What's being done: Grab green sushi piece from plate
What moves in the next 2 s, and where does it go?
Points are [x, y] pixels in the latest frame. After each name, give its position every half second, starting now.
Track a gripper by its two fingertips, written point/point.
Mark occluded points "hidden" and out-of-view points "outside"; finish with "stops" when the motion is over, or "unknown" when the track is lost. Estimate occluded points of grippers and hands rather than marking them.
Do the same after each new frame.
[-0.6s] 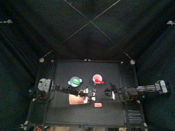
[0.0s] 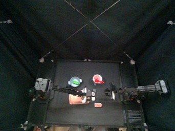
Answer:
left gripper: [90, 94]/[89, 100] [86, 95]/[85, 101] [85, 95]/[83, 101] stops

